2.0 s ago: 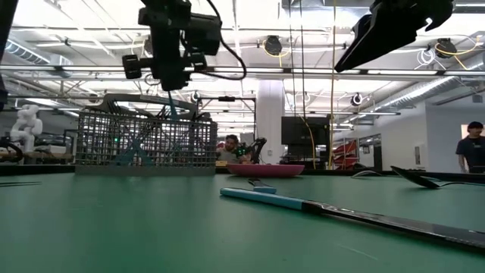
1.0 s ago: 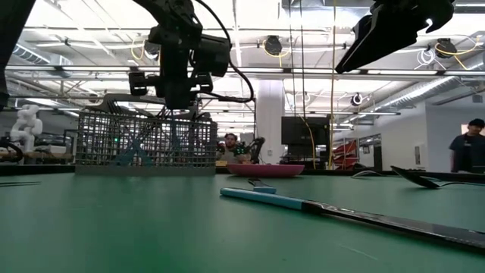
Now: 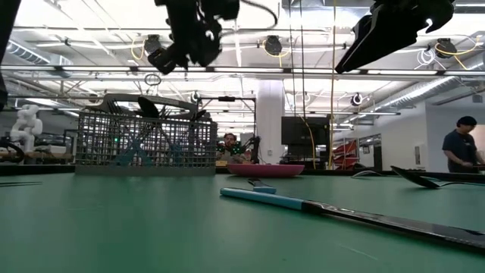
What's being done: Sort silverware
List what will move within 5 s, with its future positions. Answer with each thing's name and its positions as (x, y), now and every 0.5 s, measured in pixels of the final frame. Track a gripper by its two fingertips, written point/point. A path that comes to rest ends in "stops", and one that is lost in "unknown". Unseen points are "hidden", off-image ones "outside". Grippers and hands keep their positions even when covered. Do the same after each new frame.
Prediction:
robot's left gripper: (193, 63)/(186, 68) (221, 68)/(221, 69) (288, 64)/(292, 61) (351, 93)/(359, 89) (366, 114)/(372, 113) (254, 81)/(256, 79) outside (188, 8)/outside (185, 18)/(182, 7) (156, 31)/(147, 17) outside
robot's right gripper: (343, 69)/(337, 71) (343, 68)/(338, 72) (386, 83)/(379, 89) (443, 99)/(436, 103) (463, 101)/(457, 104) outside outside/(473, 148) (477, 158)/(458, 157) (471, 158)/(454, 158) (466, 155)/(450, 157) (451, 148)/(437, 152)

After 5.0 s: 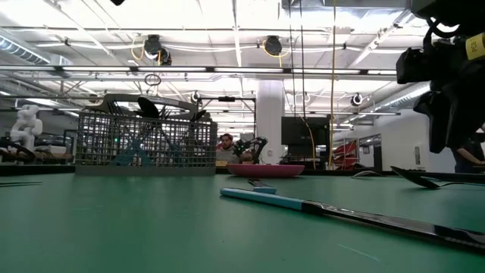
teal-handled fork: hidden hidden hidden hidden hidden hidden (29, 61) (99, 52) (146, 57) (131, 82) (125, 104)
robot's left gripper: outside (66, 85)/(34, 76) outside outside outside outside outside (162, 52)/(162, 52) (143, 65)/(143, 65) (132, 87)/(132, 87) (131, 98)/(131, 98)
robot's right gripper: (451, 148)/(437, 152) (430, 140)/(418, 145) (420, 137)/(409, 142) (411, 133)/(402, 138) (406, 128)/(398, 135) (406, 129)/(397, 135) (403, 129)/(395, 134) (369, 91)/(360, 103) (377, 89)/(365, 101) stops

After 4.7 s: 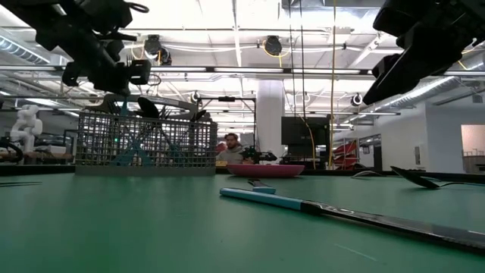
teal-handled fork: (125, 93) (124, 111) (121, 125) (117, 133) stops
teal-handled spoon: (449, 180) (449, 180) (449, 180) (449, 180) (449, 180) (449, 180) (449, 180) (449, 180) (449, 180) (446, 181) (418, 158)
robot's left gripper: (128, 92)/(129, 92) (132, 104)/(132, 104) (124, 114)/(129, 114) (133, 95)/(141, 94) (165, 86)/(170, 82) (203, 56)/(204, 50) (220, 74)/(220, 70) (222, 69)/(222, 65) (222, 69)/(221, 64) (222, 68)/(222, 64) (226, 57)/(226, 52)
robot's right gripper: (378, 90)/(365, 101) (378, 90)/(365, 101) (378, 90)/(365, 101) (378, 90)/(366, 101) (378, 90)/(366, 102) (387, 108)/(376, 116) (451, 149)/(441, 149) (461, 174)/(451, 171) (470, 197)/(458, 192) (469, 197)/(468, 197) (416, 163)/(416, 163)

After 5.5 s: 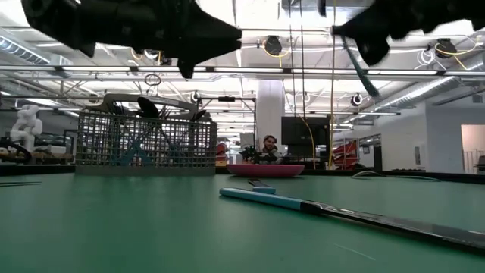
teal-handled spoon: (346, 45) (320, 26) (297, 29) (284, 32) (274, 39) (272, 44) (273, 43) (273, 43) (273, 44) (258, 50) (220, 73)
robot's left gripper: (241, 43)/(241, 34) (267, 43)/(268, 32) (276, 37)/(277, 26) (282, 29)/(284, 17) (288, 39)/(290, 28) (287, 38)/(288, 28) (280, 31)/(281, 20) (280, 23)/(280, 22) (280, 24)/(280, 23) (267, 38)/(267, 37) (202, 59)/(202, 59)
robot's right gripper: (332, 31)/(332, 31) outside outside outside (261, 11)/(261, 11) (262, 13)/(262, 13) (263, 8)/(263, 8) (263, 8)/(263, 8) (264, 6)/(263, 14) outside/(288, 15) (303, 2)/(298, 21)

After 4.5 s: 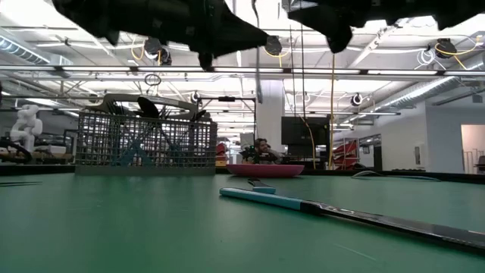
teal-handled spoon: (258, 50) (220, 73) (182, 96) (183, 120) (180, 135) stops
teal-handled spoon: (396, 176) (396, 176) (396, 176) (396, 176) (396, 176) (396, 176) (396, 176) (396, 176) (398, 176) (400, 176) (385, 136)
robot's left gripper: (267, 38)/(267, 37) (202, 59)/(202, 59) (186, 92)/(187, 92) (182, 102)/(186, 102) (185, 83)/(191, 82) (211, 40)/(213, 36) (227, 26)/(229, 22) (227, 25)/(229, 21) (227, 28)/(228, 24) (227, 25)/(228, 21) (227, 19)/(228, 14)
robot's right gripper: outside/(288, 15) (303, 2)/(298, 21) outside/(298, 15) outside/(298, 17) (304, 5)/(298, 22) (300, 76)/(306, 81) (353, 147)/(360, 146) (380, 175)/(385, 171) (383, 183)/(387, 181) (389, 179)/(389, 179) (369, 135)/(369, 135)

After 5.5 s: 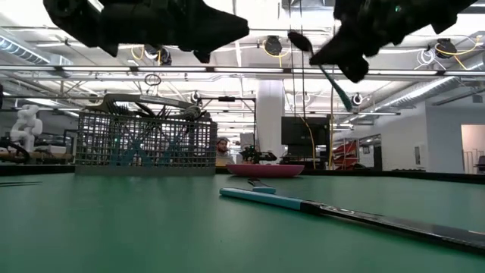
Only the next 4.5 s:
teal-handled spoon: (321, 69) (297, 19) (283, 17) (278, 18) (278, 22) (278, 24) (278, 26) (273, 33) (246, 48) (217, 63)
robot's left gripper: (248, 30)/(247, 25) (271, 14)/(271, 6) (280, 10)/(280, 2) (280, 13)/(280, 6) (280, 17)/(280, 12) (280, 15)/(280, 14) (280, 15)/(280, 15) (276, 28)/(276, 28) (252, 44)/(252, 44) (203, 75)/(203, 75)
robot's right gripper: (309, 61)/(309, 61) outside outside outside (269, 4)/(269, 4) (269, 4)/(269, 5) (276, 3)/(275, 22) (318, 24)/(313, 46) (341, 65)/(337, 82) (347, 79)/(343, 97)

